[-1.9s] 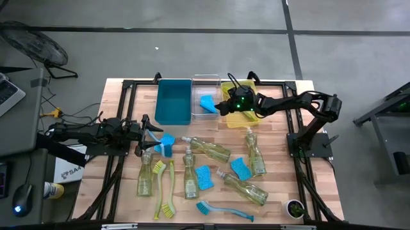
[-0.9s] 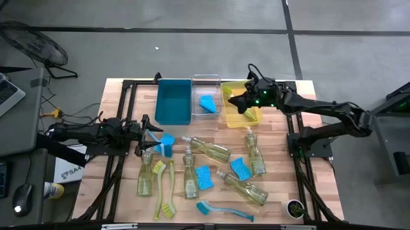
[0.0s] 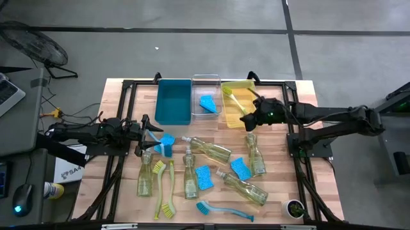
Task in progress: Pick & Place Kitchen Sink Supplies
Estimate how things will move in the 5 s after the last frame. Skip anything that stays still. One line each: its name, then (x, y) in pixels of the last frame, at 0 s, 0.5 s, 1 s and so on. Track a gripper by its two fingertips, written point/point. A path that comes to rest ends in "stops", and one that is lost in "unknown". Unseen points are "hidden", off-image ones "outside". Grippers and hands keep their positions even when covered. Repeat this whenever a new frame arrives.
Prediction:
robot's right gripper: (240, 120)/(243, 119) (247, 138)/(250, 137) (248, 149)/(256, 147) (249, 149)/(261, 146) (248, 154)/(260, 150) (249, 154)/(262, 150) (249, 156)/(261, 152) (247, 156)/(260, 152) (247, 159)/(260, 157) (251, 162)/(263, 161) (252, 160)/(261, 158)

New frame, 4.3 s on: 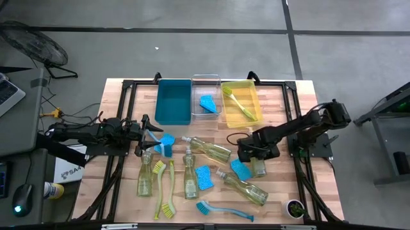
dish soap bottle: (256, 155) (257, 155) (254, 149) (251, 142) (242, 132) (227, 124) (218, 119) (214, 114) (209, 112) (207, 112) (204, 113)
robot's left gripper: (163, 132)/(161, 143) (163, 132)/(161, 143) (163, 132)/(161, 143) (163, 132)/(161, 143) (163, 132)/(161, 143) (163, 132)/(161, 143) (163, 132)/(161, 143) (163, 127)/(162, 139) (162, 126)/(161, 138) (162, 129)/(160, 141) (162, 118)/(163, 130)
robot's right gripper: (249, 162)/(262, 161) (252, 161)/(262, 160) (252, 160)/(261, 158) (248, 151)/(257, 147) (239, 138)/(247, 133) (222, 128)/(229, 122) (212, 124)/(219, 116) (209, 119)/(215, 111) (203, 116)/(208, 108) (202, 119)/(206, 110) (199, 120)/(203, 111)

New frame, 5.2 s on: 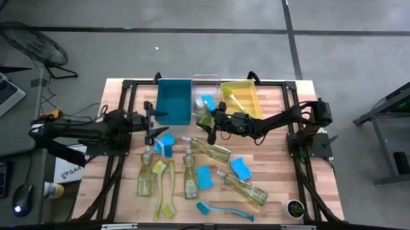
dish soap bottle: (203, 113) (192, 117) (191, 117) (191, 116) (191, 115) (191, 115) (191, 115) (191, 115) (191, 115) (191, 115) (188, 108)
robot's left gripper: (169, 114)/(170, 126) (188, 104)/(187, 115) (187, 104)/(185, 116) (192, 104)/(187, 117) (193, 103)/(188, 118) (196, 104)/(191, 118) (195, 105)/(191, 117) (195, 106)/(191, 117) (195, 106)/(191, 117) (195, 106)/(191, 118) (196, 102)/(193, 114)
robot's right gripper: (196, 123)/(199, 114) (186, 125)/(189, 115) (185, 125)/(187, 115) (183, 124)/(185, 114) (184, 123)/(186, 114) (184, 122)/(187, 113) (184, 122)/(187, 113) (184, 122)/(187, 113) (185, 122)/(187, 113) (184, 124)/(188, 111) (186, 121)/(191, 107)

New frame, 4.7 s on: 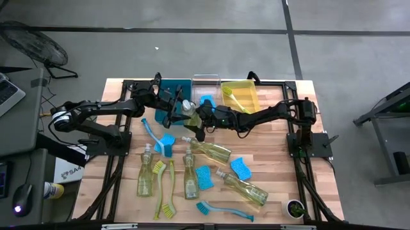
dish soap bottle: (191, 115) (185, 104) (180, 93) (172, 85) (166, 82) (169, 83) (168, 82) (166, 82) stops
robot's left gripper: (195, 106)/(191, 117) (193, 95)/(192, 106) (184, 81)/(187, 91) (170, 68)/(178, 74) (163, 68)/(171, 72) (165, 69)/(174, 72) (162, 69)/(172, 71) (162, 69)/(171, 71) (160, 69)/(169, 71) (161, 70)/(174, 73) (161, 69)/(174, 73)
robot's right gripper: (184, 123)/(188, 110) (191, 119)/(196, 105) (199, 113)/(207, 101) (201, 111)/(210, 100) (201, 114)/(211, 103) (202, 116)/(212, 105) stops

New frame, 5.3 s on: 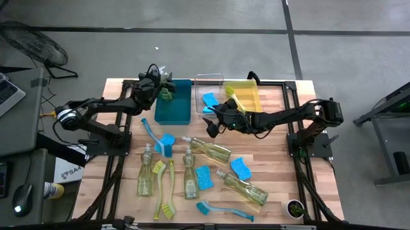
blue sponge: (241, 169) (241, 169) (241, 169) (241, 169) (241, 169) (241, 169) (242, 169) (242, 169) (241, 166) (235, 153) (229, 140)
robot's left gripper: (159, 68)/(171, 73) (155, 70)/(168, 75) (155, 79)/(167, 87) (157, 84)/(168, 94) stops
robot's right gripper: (203, 118)/(212, 107) (203, 119)/(211, 108) (203, 129)/(210, 116) (233, 152)/(244, 142) (237, 165)/(249, 159) (237, 168)/(248, 163) (239, 167)/(246, 164) (241, 166)/(245, 164) (242, 165)/(243, 164) (244, 161)/(244, 161) (243, 145)/(243, 145)

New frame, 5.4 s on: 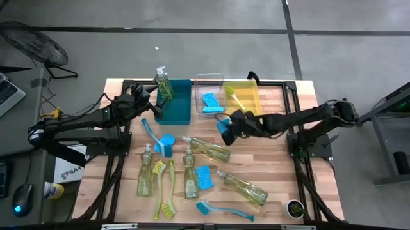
blue sponge: (225, 129) (217, 107) (211, 97) stops
robot's left gripper: (158, 86)/(168, 96) (158, 86)/(168, 96) (158, 86)/(168, 96) (158, 86)/(168, 96) (157, 86)/(168, 96) (157, 86)/(167, 96) (157, 86)/(167, 96) (157, 87)/(167, 97) (158, 88)/(168, 98) (160, 97)/(166, 109) (162, 105)/(164, 117)
robot's right gripper: (226, 126)/(226, 126) (218, 103)/(218, 103) (213, 93)/(213, 93) (212, 89)/(212, 89) (212, 92)/(212, 92) (212, 94)/(214, 93) (212, 94)/(214, 93) (210, 100)/(213, 98) (215, 128)/(216, 125) (222, 158)/(224, 154) (232, 182)/(236, 174)

